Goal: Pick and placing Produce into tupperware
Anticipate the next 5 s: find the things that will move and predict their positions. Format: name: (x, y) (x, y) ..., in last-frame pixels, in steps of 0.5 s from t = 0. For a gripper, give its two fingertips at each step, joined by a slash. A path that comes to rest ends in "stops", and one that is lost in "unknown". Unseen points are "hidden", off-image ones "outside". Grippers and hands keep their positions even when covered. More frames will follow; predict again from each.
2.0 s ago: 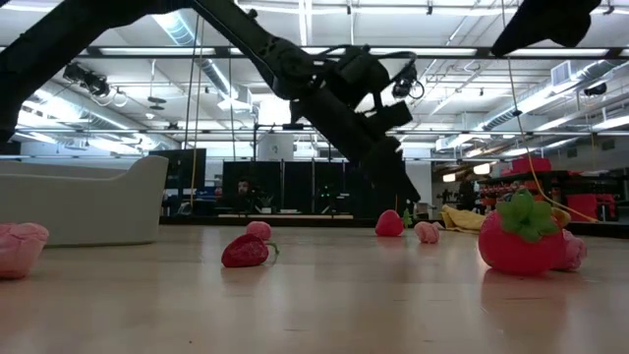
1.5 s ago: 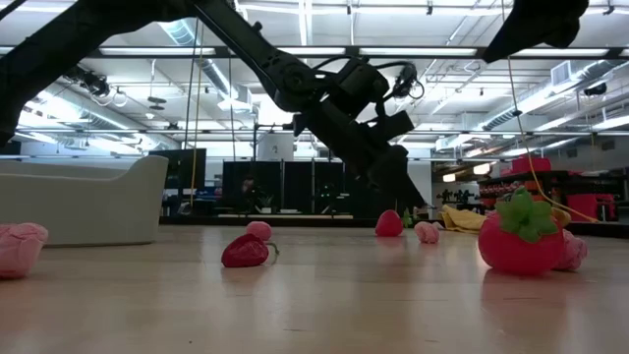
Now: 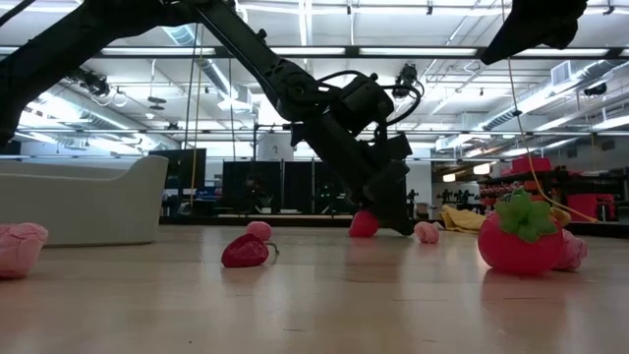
red toy strawberry: (366, 223) (377, 222) (386, 218) (390, 205) (292, 190) (239, 155) (154, 121) (62, 130) (10, 172) hidden hidden
robot's left gripper: (409, 231)/(412, 231) (412, 231)/(412, 231) (439, 195)/(440, 195) (417, 174)/(417, 174) (306, 183)/(306, 183) (252, 140)/(252, 140) (180, 109)/(180, 109) (93, 110)/(93, 110) (20, 161)/(20, 162) (14, 103)/(13, 97) outside

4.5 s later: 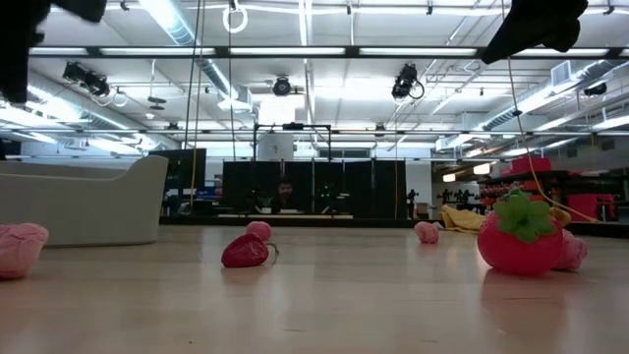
dark red chili pepper: hidden hidden hidden hidden hidden (77, 103) (113, 80) (143, 100) (128, 125) hidden hidden
robot's left gripper: (14, 103)/(13, 97) outside outside outside outside (87, 105)/(88, 106) (130, 93)/(131, 93) (145, 95)/(146, 95) (133, 169)/(135, 167) (144, 165)/(154, 158) (223, 96)/(228, 84)

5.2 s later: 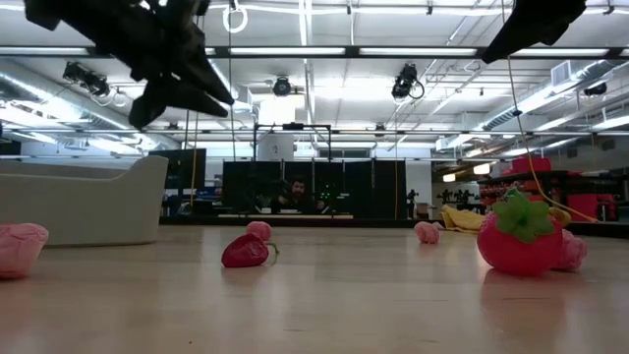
red toy strawberry: (521, 235) (521, 235) (521, 235) (521, 235) (521, 235) (521, 235) (521, 235) (523, 235) (529, 234) (503, 229) (437, 218)
robot's left gripper: (228, 112)/(234, 101) (264, 115)/(269, 103) (273, 73)/(278, 66) (264, 78)/(270, 72) (264, 78)/(269, 73) (262, 81)/(267, 76) (259, 84)/(263, 79) (252, 90)/(257, 85) stops
robot's right gripper: (483, 61)/(483, 61) (471, 50)/(471, 51) (463, 38)/(463, 40) (451, 32)/(451, 34) (459, 44)/(459, 50) (518, 61)/(492, 94) (599, 134)/(516, 148) (547, 181)/(481, 174) (513, 231)/(462, 212) (492, 226)/(461, 215) (421, 205)/(419, 205)

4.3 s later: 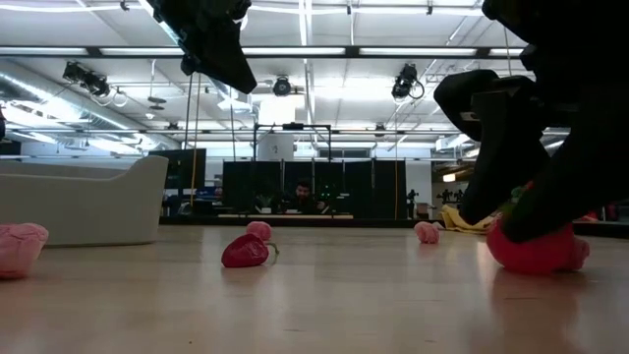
red toy strawberry: (530, 234) (463, 222) (384, 208) (286, 188) (187, 169) (128, 157) hidden hidden hidden hidden hidden
robot's left gripper: (252, 90)/(256, 86) (252, 90)/(256, 86) (257, 64)/(260, 60) outside outside outside (245, 1)/outside outside outside (257, 139)/(267, 124) (245, 182)/(262, 172)
robot's right gripper: (501, 229)/(461, 214) (475, 221)/(465, 218) (284, 103)/(285, 103) outside (65, 48)/(65, 48) (108, 128)/(112, 131) (100, 87)/(111, 102) outside outside outside outside

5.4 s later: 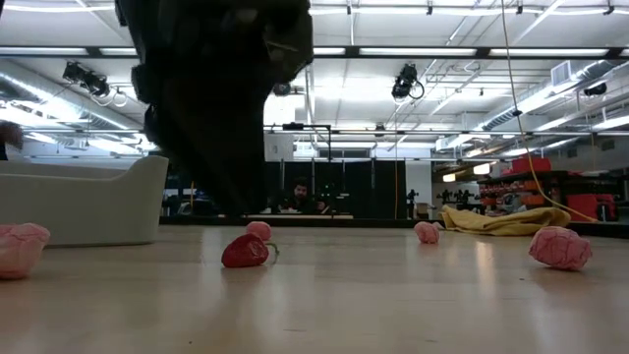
dark red chili pepper: (247, 252) (247, 252) (231, 111) (222, 27) hidden (78, 156) hidden hidden hidden hidden hidden
pink crinkled ball: (258, 231) hidden hidden (258, 231) (258, 231) (258, 231) (258, 231) (258, 231) (258, 231) (262, 213) (265, 191)
robot's left gripper: (241, 218)/(263, 212) (243, 261)/(264, 267) (268, 218)/(269, 217) outside (92, 91)/(95, 90) (78, 185)/(86, 178) (157, 101)/(168, 81) (222, 96)/(230, 86) (263, 171)/(276, 163) (253, 227)/(270, 224) (259, 226)/(262, 226)

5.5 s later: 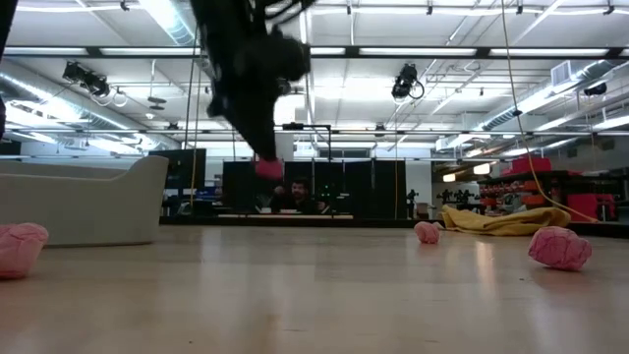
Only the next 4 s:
pink crinkled ball: (269, 168) (171, 77) (81, 119) (59, 176) hidden hidden hidden hidden hidden
robot's left gripper: (272, 164)/(273, 164) (179, 50)/(180, 49) (80, 119)/(81, 119) (74, 159)/(80, 162) (107, 79)/(114, 74) (113, 75)/(122, 70) stops
robot's right gripper: outside outside outside (454, 23)/(452, 28) (440, 120)/(439, 121) (439, 196)/(443, 192) (420, 222)/(427, 215) (423, 235)/(431, 226) (425, 239)/(430, 235)

